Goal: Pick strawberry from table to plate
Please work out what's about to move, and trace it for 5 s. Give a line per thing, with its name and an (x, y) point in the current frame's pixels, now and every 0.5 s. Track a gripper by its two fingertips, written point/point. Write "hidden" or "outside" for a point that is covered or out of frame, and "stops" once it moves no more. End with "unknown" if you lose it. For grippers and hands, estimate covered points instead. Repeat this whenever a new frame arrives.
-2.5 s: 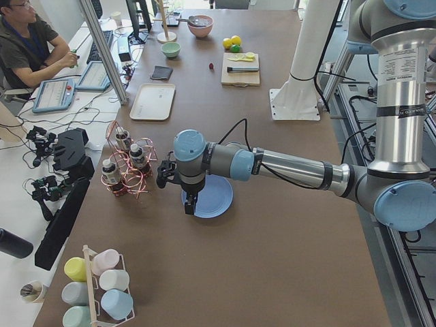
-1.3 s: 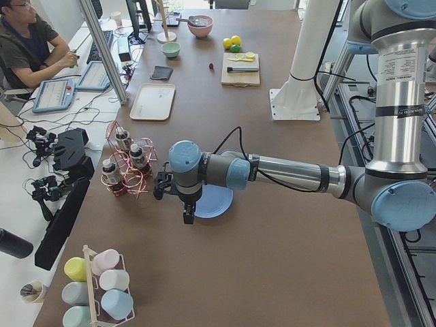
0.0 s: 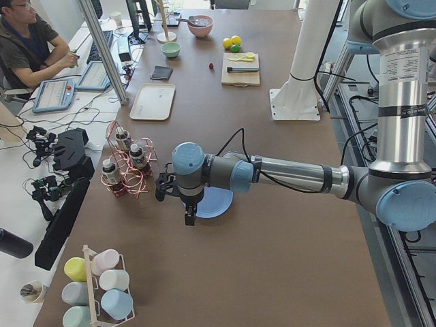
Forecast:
blue plate: (207, 196) (207, 196) (207, 196) (207, 196) (207, 196) (207, 196) (207, 196) (207, 196) (205, 192) (207, 174) (212, 146)
robot's left gripper: (192, 221)/(195, 198) (195, 223)/(198, 199) (198, 226)/(201, 203) (195, 224)/(200, 201) (195, 227)/(199, 206) (195, 228)/(199, 209) (196, 223)/(200, 207) (198, 222)/(200, 211) (199, 216)/(199, 215) (199, 196)/(199, 195) (197, 151)/(197, 150)
robot's right gripper: (214, 12)/(213, 6) (215, 12)/(213, 7) (215, 12)/(213, 7) (214, 14)/(213, 9) (215, 17)/(213, 12) (215, 18)/(213, 13) (215, 18)/(214, 13) (215, 18)/(214, 13) (215, 18)/(213, 13) (210, 19)/(209, 14) (208, 24)/(207, 19)

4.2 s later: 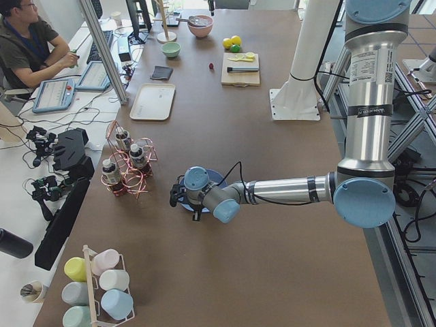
blue plate: (204, 191) (209, 162) (215, 133) (220, 105) (224, 100) stops
small red strawberry: (211, 66) (211, 66) (211, 66) (211, 66) (211, 66) (211, 66) (211, 66) (211, 66) (210, 66) (207, 66) (215, 79)
robot's left gripper: (199, 212)/(200, 211) (196, 177)/(196, 176) (202, 135)/(202, 134) (219, 118)/(219, 118) (226, 114)/(226, 114) (228, 113)/(228, 112) (225, 118)/(225, 107) (223, 119)/(223, 106) (221, 118)/(221, 105) (210, 120)/(210, 106) (195, 137)/(197, 122)
robot's right gripper: (214, 18)/(212, 13) (209, 21)/(208, 16) (208, 28)/(207, 23) (209, 41)/(209, 36) (213, 57)/(213, 52) (213, 66)/(213, 60) (212, 69)/(212, 63) (212, 70)/(212, 66) (212, 69)/(212, 67) (209, 71)/(209, 69) (220, 88)/(221, 86)

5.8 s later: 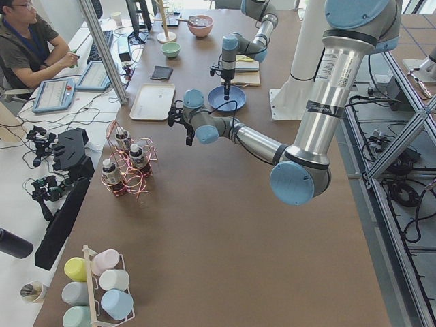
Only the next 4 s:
robot's left gripper: (190, 144)/(194, 128) (190, 144)/(193, 128) (188, 144)/(191, 128) (173, 152)/(178, 135) (161, 175)/(169, 156) (161, 200)/(170, 177) (154, 211)/(165, 189) (163, 224)/(173, 202) (174, 224)/(182, 201)
robot's right gripper: (227, 101)/(227, 98) (227, 101)/(228, 98) (223, 95)/(224, 88) (207, 57)/(208, 52) (204, 24)/(204, 20) (209, 5)/(209, 1) (211, 2)/outside stops

